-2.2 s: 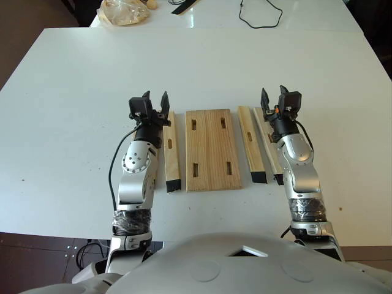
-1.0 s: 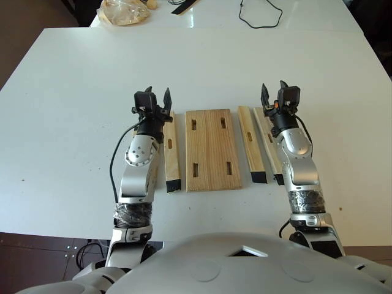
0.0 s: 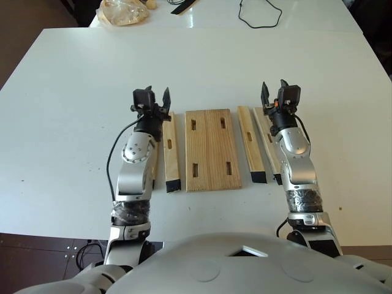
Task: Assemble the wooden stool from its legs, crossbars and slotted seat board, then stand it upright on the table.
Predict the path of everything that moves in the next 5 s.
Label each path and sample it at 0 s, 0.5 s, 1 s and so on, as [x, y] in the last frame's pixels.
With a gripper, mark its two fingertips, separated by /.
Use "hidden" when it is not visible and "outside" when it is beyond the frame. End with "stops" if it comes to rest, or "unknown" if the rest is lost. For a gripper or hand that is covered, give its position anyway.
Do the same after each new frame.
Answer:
short wooden crossbar: hidden [137, 148] [137, 148] [135, 149] [134, 150] [136, 136] [156, 62] [233, 40] [261, 75] [260, 94] [258, 98]
left gripper: [151, 86]/[168, 87] [122, 135]/[138, 137] [127, 151]/[141, 153] [129, 151]/[144, 154] [130, 151]/[143, 154] [131, 137]/[142, 140] [149, 61]/[162, 70] [218, 44]/[230, 61] [241, 80]/[249, 99] [241, 97]/[248, 117] [244, 100]/[251, 121]
right gripper: [263, 81]/[281, 79] [282, 90]/[301, 90] [281, 94]/[300, 94] [278, 93]/[296, 93] [276, 92]/[295, 92] [280, 85]/[298, 85] [281, 49]/[298, 44] [253, 62]/[263, 40] [256, 96]/[251, 65] [257, 105]/[248, 78] [246, 107]/[243, 89]

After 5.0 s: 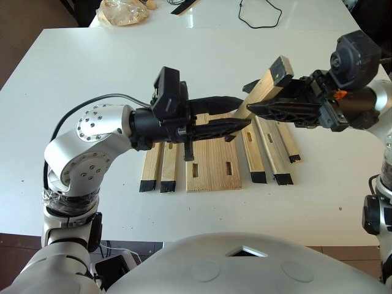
short wooden crossbar: [258, 98] [269, 106] [280, 114] [287, 121] [282, 126] [281, 124] [285, 128] [286, 134] [286, 138] stops
pale slotted wooden leg: [273, 146] [273, 146] [273, 146] [272, 146] [272, 147] [273, 149] [275, 151] [276, 153] [278, 156] stops
left gripper: [244, 100]/[251, 121] [232, 98]/[241, 118] [219, 95]/[230, 115] [210, 93]/[222, 114] [212, 98]/[224, 118] [211, 101]/[224, 121] [211, 102]/[223, 121] [212, 104]/[224, 123] [214, 107]/[226, 127] [215, 110]/[227, 130] [215, 112]/[227, 132]
right gripper: [246, 107]/[243, 89] [260, 114]/[257, 98] [273, 121]/[271, 108] [283, 127]/[282, 116] [277, 132]/[277, 120] [277, 130]/[276, 118] [280, 134]/[279, 122] [282, 140]/[280, 129] [282, 144]/[280, 132] [281, 149]/[280, 135] [277, 153]/[277, 136]

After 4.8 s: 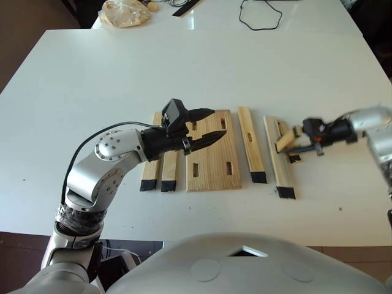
short wooden crossbar: [288, 139] [287, 140] [286, 139] [285, 138] [284, 135] [283, 131] [281, 124] [284, 122] [284, 122] [284, 120] [294, 80]
pale slotted wooden leg: [279, 157] [279, 159] [278, 157] [277, 155] [276, 152] [275, 149] [275, 143] [275, 142] [274, 142] [274, 140] [271, 100]
left gripper: [215, 111]/[227, 131] [215, 114]/[227, 134] [215, 115]/[226, 135] [215, 116]/[226, 136] [213, 117]/[224, 137] [209, 119]/[221, 138] [206, 123]/[217, 141] [201, 126]/[213, 142] [200, 129]/[213, 145] [201, 130]/[214, 146] [193, 108]/[208, 122]
right gripper: [279, 152]/[280, 136] [275, 154]/[274, 135] [266, 144]/[266, 123] [257, 133]/[258, 111] [262, 152]/[262, 131] [276, 191]/[273, 171] [288, 167]/[290, 148] [281, 152]/[294, 138] [273, 159]/[290, 149] [273, 156]/[290, 151] [271, 124]/[288, 120]

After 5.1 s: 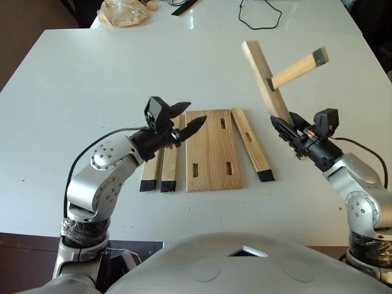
short wooden crossbar: [297, 70] [315, 16] [298, 50] [289, 77] [272, 102] [223, 130] [215, 140] [215, 145] [215, 151] [215, 156] [219, 160]
pale slotted wooden leg: [270, 90] [236, 50] [204, 86] [200, 105] [202, 115] [171, 130] [171, 140] [172, 145] [172, 150] [173, 155] [177, 157]
left gripper: [191, 103]/[207, 116] [224, 66]/[235, 89] [224, 70]/[232, 92] [225, 79]/[227, 99] [220, 94]/[225, 115] [188, 115]/[192, 136] [187, 126]/[190, 146] [187, 132]/[190, 152] [188, 138]/[190, 158] [189, 144]/[191, 164] [194, 149]/[195, 170]
right gripper: [271, 116]/[288, 112] [273, 120]/[282, 97] [260, 144]/[263, 119] [259, 155]/[259, 128] [259, 157]/[254, 132] [268, 151]/[271, 132] [267, 151]/[270, 133] [266, 152]/[269, 133] [265, 152]/[268, 133] [264, 152]/[267, 134] [262, 154]/[266, 136]

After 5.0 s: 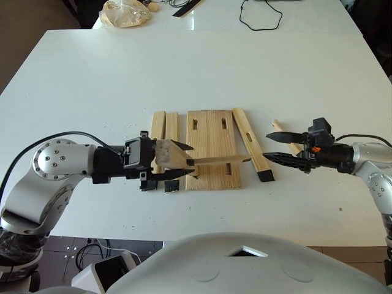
long slotted wooden leg: [154, 151] [154, 151] [154, 151] [154, 151] [148, 149] [146, 147] [149, 143] [144, 34] [279, 12] [291, 23] [303, 34]
left gripper: [194, 149]/[195, 170] [174, 146]/[180, 170] [154, 143]/[165, 170] [137, 153]/[154, 174] [132, 156]/[150, 172] [129, 157]/[147, 168] [132, 154]/[145, 162] [129, 61]/[148, 69] [223, 29]/[241, 64] [228, 40]/[242, 75] [233, 50]/[243, 86]
right gripper: [262, 154]/[266, 136] [265, 156]/[269, 138] [267, 157]/[272, 139] [284, 154]/[294, 140] [282, 154]/[292, 140] [280, 152]/[292, 138] [280, 148]/[292, 134] [300, 94]/[314, 80] [323, 24]/[314, 3] [314, 36]/[306, 12] [305, 48]/[298, 21]

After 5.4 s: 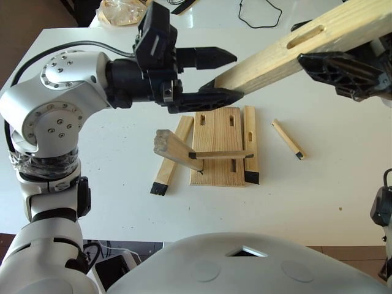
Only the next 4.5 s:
long slotted wooden leg: [312, 43] [318, 66] [292, 126] [279, 147] [274, 147] [270, 145] [266, 144] stops
pale slotted wooden leg: [178, 151] [178, 151] [178, 151] [178, 151] [179, 153] [180, 154] [181, 156] [182, 159] stops
left gripper: [237, 59]/[244, 94] [172, 57]/[189, 89] [160, 118]/[170, 146] [163, 133]/[172, 161] [168, 135]/[177, 164] [172, 136]/[180, 166] [173, 132]/[180, 162] [194, 113]/[198, 138] [239, 114]/[240, 135] [245, 130]/[245, 150]
right gripper: [298, 58]/[292, 28] [288, 88]/[292, 64] [270, 145]/[270, 123] [260, 163]/[259, 142] [256, 163]/[255, 143] [254, 161]/[252, 141] [252, 160]/[249, 141] [251, 161]/[247, 142] stops

